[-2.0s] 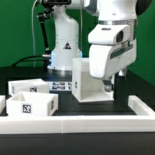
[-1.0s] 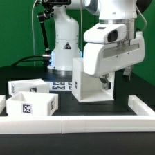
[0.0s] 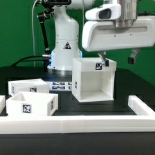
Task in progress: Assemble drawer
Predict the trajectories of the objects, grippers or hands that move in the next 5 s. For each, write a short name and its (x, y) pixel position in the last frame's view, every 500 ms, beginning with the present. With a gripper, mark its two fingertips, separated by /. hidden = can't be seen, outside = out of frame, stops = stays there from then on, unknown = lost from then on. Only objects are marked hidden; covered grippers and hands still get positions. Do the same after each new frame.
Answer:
white drawer cabinet: (94, 80) (94, 80) (94, 80) (94, 80) (94, 80) (94, 80) (94, 80) (97, 84) (99, 88) (102, 92) (103, 92)
gripper: (108, 66)/(130, 63) (107, 63)/(128, 60) (103, 55)/(123, 53) (101, 64)/(120, 62) (103, 66)/(114, 65) (108, 66)/(109, 66) (108, 66)/(109, 66) (108, 68)/(110, 68) (116, 73)/(117, 73) (121, 76)/(122, 76) (123, 76)/(124, 76)

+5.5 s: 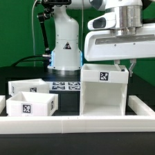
white drawer cabinet: (104, 92) (104, 91) (107, 90) (111, 90) (116, 92) (121, 93) (124, 95) stops
gripper: (126, 76)/(127, 76) (126, 77)/(128, 77) (128, 76)/(129, 76) (126, 77)/(127, 77) (127, 78)/(128, 78) (130, 82)/(131, 82) (133, 84)/(134, 84) (133, 83)/(135, 84) (121, 73)/(140, 73) (116, 66)/(140, 65) (99, 66)/(128, 62)

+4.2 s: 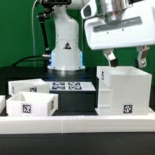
gripper: (116, 65)/(139, 64) (109, 66)/(136, 64) (99, 67)/(128, 62) (66, 68)/(94, 64) (55, 72)/(83, 68) (44, 80)/(71, 79) (40, 97)/(66, 97) (38, 100)/(63, 100) (39, 108)/(64, 109) (44, 108)/(59, 109) (50, 109)/(52, 109)

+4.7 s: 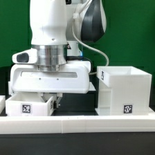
white drawer with knob: (31, 106) (31, 105) (31, 104) (31, 104) (37, 105) (45, 106) (54, 108) (66, 108) (74, 108) (79, 108) (82, 109)
gripper: (47, 109)/(55, 109) (50, 109)/(52, 109) (51, 107)/(53, 107) (51, 105)/(53, 105) (51, 104)/(53, 104) (51, 105)/(52, 105) (50, 105)/(50, 105) (56, 106)/(56, 105) (60, 106)/(60, 106) (68, 106)/(68, 106) (69, 106)/(69, 106)

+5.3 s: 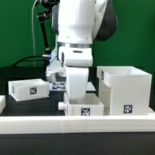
white drawer with knob: (83, 109) (80, 108) (79, 108) (82, 108) (88, 110) (89, 110) (88, 111) (88, 111) (89, 111) (90, 111) (96, 111)
gripper: (71, 106)/(71, 105) (61, 106)/(61, 105) (68, 106)/(68, 105) (71, 106)/(71, 105) (76, 107)/(75, 107) (76, 108)/(76, 107) (75, 108)/(75, 107) (76, 108)/(75, 107) (77, 108)/(76, 107) (78, 108)/(78, 107) (85, 108)/(85, 107)

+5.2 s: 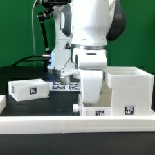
white drawer with knob: (98, 111) (98, 111) (98, 111) (98, 111) (98, 111) (98, 111) (98, 111) (98, 111) (105, 111) (110, 111) (117, 111)
gripper: (86, 108)/(86, 107) (86, 109)/(84, 104) (87, 100)/(85, 92) (67, 93)/(65, 85) (60, 101)/(58, 93) (59, 111)/(57, 102) (68, 113)/(66, 104) (72, 113)/(70, 104) (84, 113)/(81, 104) (87, 114)/(82, 105) (101, 113)/(94, 104)

